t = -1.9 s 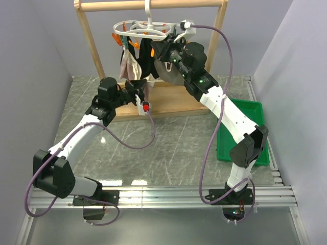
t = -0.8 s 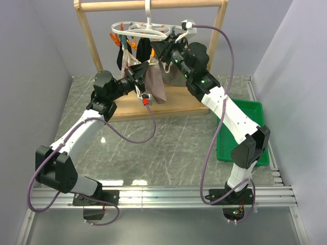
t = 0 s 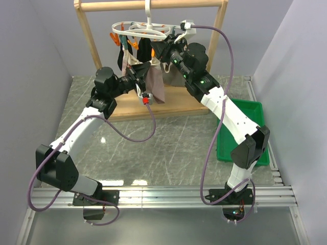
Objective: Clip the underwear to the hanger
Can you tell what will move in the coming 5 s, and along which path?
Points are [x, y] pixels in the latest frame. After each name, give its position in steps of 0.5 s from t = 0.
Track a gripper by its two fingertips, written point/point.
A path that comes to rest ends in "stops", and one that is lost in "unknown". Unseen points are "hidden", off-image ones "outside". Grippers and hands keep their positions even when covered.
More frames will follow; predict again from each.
pink underwear with cream waistband: [145, 78] [145, 77] [146, 77] [147, 76] [147, 75] [146, 74] [146, 74] [147, 73] stops
robot's left gripper: [150, 64]/[150, 64] [151, 64]/[151, 64] [152, 63]/[152, 63] [151, 61]/[151, 61] [151, 59]/[151, 59] [151, 59]/[151, 59] [151, 59]/[151, 59] [151, 58]/[151, 58] [151, 56]/[151, 56] stops
robot's right gripper: [151, 43]/[154, 43] [152, 43]/[154, 43] [151, 43]/[154, 43] [151, 44]/[153, 44] [152, 45]/[155, 45] [154, 46]/[156, 45] [154, 45]/[156, 44] [153, 46]/[155, 45] [151, 45]/[156, 43] [148, 49]/[160, 45] [153, 44]/[167, 41]

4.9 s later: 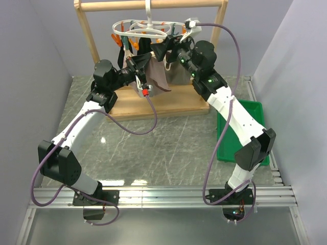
robot's left gripper: [151, 55]/[151, 55] [151, 56]/[151, 56] [151, 56]/[151, 56] [151, 56]/[151, 56] [151, 56]/[151, 56] [151, 56]/[151, 56] [150, 56]/[150, 56] [150, 56]/[150, 56] [150, 56]/[150, 56] [149, 54]/[149, 54] [149, 57]/[150, 66]
robot's right gripper: [151, 44]/[165, 41] [159, 45]/[172, 42] [151, 43]/[162, 40] [151, 46]/[161, 44] [154, 44]/[157, 44] [152, 46]/[155, 46] [153, 45]/[156, 44] [154, 45]/[157, 44] [152, 45]/[159, 43] [148, 44]/[163, 41] [156, 45]/[173, 40]

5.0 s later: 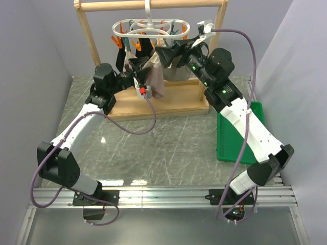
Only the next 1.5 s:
robot's left gripper: [148, 58]/[151, 68] [135, 73]/[144, 94] [113, 85]/[131, 96] [109, 109]/[126, 112]
robot's right gripper: [157, 46]/[173, 40] [175, 65]/[192, 57] [199, 97]/[217, 90] [207, 121]/[225, 118]

